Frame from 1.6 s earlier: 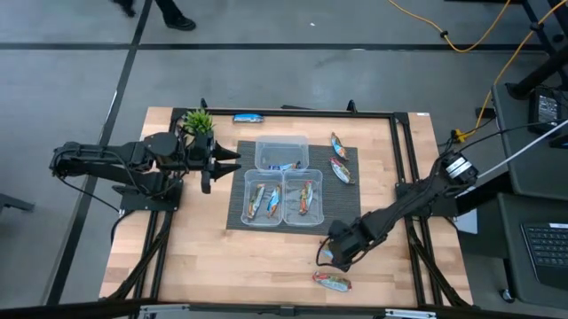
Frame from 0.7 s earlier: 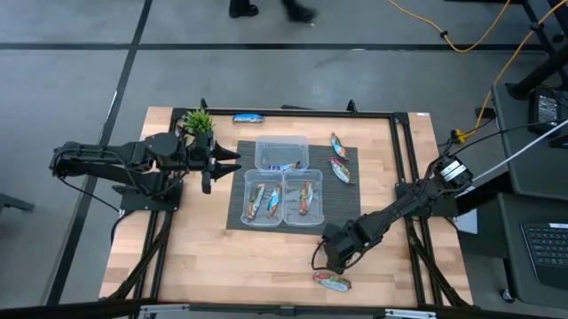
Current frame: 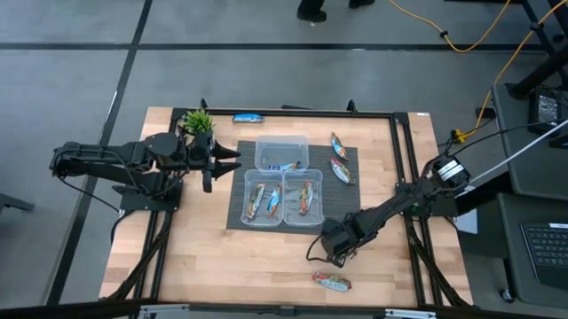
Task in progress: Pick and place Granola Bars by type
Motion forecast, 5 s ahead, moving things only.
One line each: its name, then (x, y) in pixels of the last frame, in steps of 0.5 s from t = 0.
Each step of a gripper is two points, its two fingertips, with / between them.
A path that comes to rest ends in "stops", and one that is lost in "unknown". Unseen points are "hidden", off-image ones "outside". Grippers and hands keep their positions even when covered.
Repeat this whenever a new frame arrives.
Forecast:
red and blue granola bar: (339, 253) (341, 214) (339, 178) (321, 170) (309, 181) (303, 186) (303, 184) stops
robot's right gripper: (338, 246)/(339, 244) (344, 214)/(345, 213) (334, 171)/(335, 169) (318, 173)/(318, 171) (306, 191)/(306, 189) (310, 201)/(313, 191) (348, 265)/(341, 253) (341, 289)/(338, 273) (334, 292)/(338, 274) (331, 283)/(337, 269) (337, 279)/(337, 278)

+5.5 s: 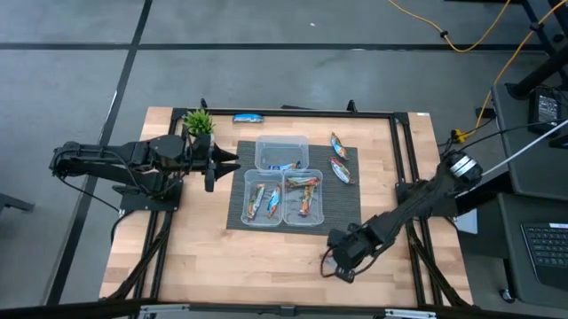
red and green granola bar: (338, 264) (347, 214) (339, 197) (332, 180) (321, 174) (309, 184) (303, 190) stops
robot's right gripper: (340, 260)/(340, 260) (349, 212)/(349, 211) (364, 178)/(364, 177) (333, 166)/(333, 165) (319, 175)/(319, 175) (310, 185)/(310, 184) (306, 187)/(308, 182) (337, 157)/(343, 149) (350, 158)/(358, 150) (345, 164)/(358, 153) (338, 169)/(352, 158)

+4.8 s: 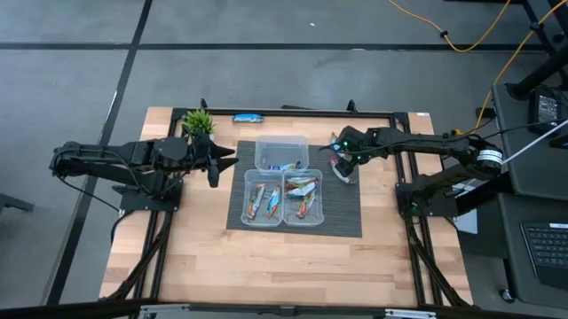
red and blue granola bar: (342, 171) (342, 171) (342, 171) (342, 171) (346, 172) (349, 168) (342, 161) (335, 155) (315, 166) (299, 182) (295, 188)
robot's right gripper: (342, 166)/(356, 155) (337, 174)/(349, 162) (335, 179)/(346, 167) (339, 175)/(342, 171) (344, 175)/(345, 174) (351, 166)/(351, 165) (357, 147)/(357, 147) (347, 147)/(347, 147) (310, 169)/(310, 169) (297, 189)/(297, 189) (295, 199)/(296, 197)

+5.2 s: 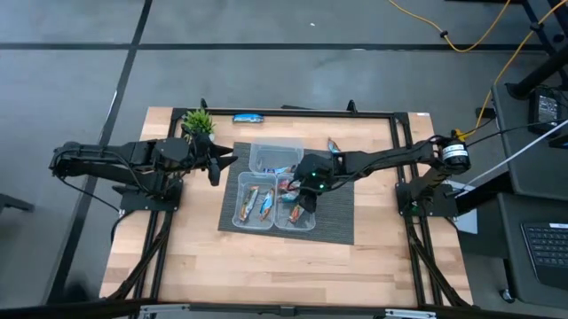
red and blue granola bar: (295, 188) (295, 198) (295, 207) stops
orange and blue granola bar: (336, 151) (336, 151) (336, 151) (336, 151) (336, 151) (336, 151) (337, 151) (335, 148) (330, 141) (307, 151) (279, 165)
robot's left gripper: (234, 151)/(238, 157) (234, 151)/(237, 158) (234, 151)/(237, 158) (233, 149)/(237, 156) (233, 148)/(237, 154) (232, 146)/(236, 152) (232, 146)/(236, 152) (232, 146)/(236, 152) (232, 146)/(236, 152) (231, 145)/(235, 152) (222, 139)/(226, 145)
robot's right gripper: (295, 201)/(297, 195) (298, 192)/(304, 178) (329, 140)/(339, 127) (342, 123)/(353, 112) (335, 143)/(345, 133) (331, 153)/(343, 143) (333, 159)/(343, 149) (338, 154)/(338, 153) (334, 147)/(335, 147) (323, 141)/(323, 141) (284, 166)/(284, 166)

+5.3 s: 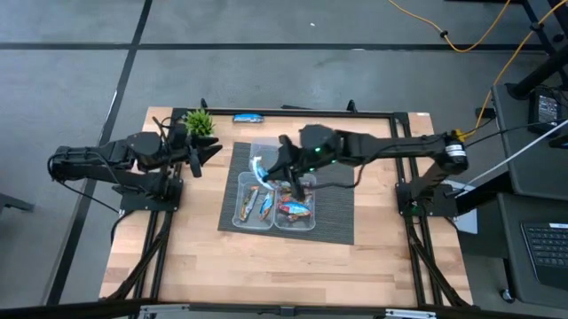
orange and blue granola bar: (262, 174) (260, 185) (258, 197) stops
robot's left gripper: (220, 140)/(223, 146) (220, 140)/(223, 146) (220, 140)/(223, 146) (222, 141)/(225, 148) (216, 118)/(221, 126) (213, 116)/(219, 122) (214, 116)/(219, 122) (224, 102)/(231, 108) (242, 65)/(249, 70) (241, 92)/(245, 99) (244, 105)/(245, 113)
robot's right gripper: (264, 178)/(264, 178) (259, 194)/(259, 193) (258, 196)/(257, 186) (290, 165)/(291, 153) (367, 150)/(369, 138) (366, 171)/(366, 162) (359, 178)/(359, 169) (356, 185)/(355, 176) stops

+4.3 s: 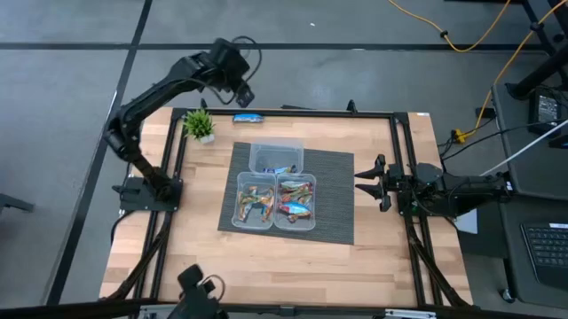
blue granola bar: (248, 118) (248, 118) (248, 118) (248, 119) (248, 108) (250, 96) (261, 89) (272, 96) (283, 126) (284, 148) (282, 163)
robot's left gripper: (245, 80)/(251, 87) (243, 102)/(245, 109) (245, 110)/(246, 119) (249, 116)/(249, 124) (248, 122)/(248, 124) (253, 91)/(253, 91) (233, 83)/(233, 83) (282, 89)/(282, 89) (284, 124)/(284, 125) (287, 144)/(288, 144) (281, 146)/(283, 152)

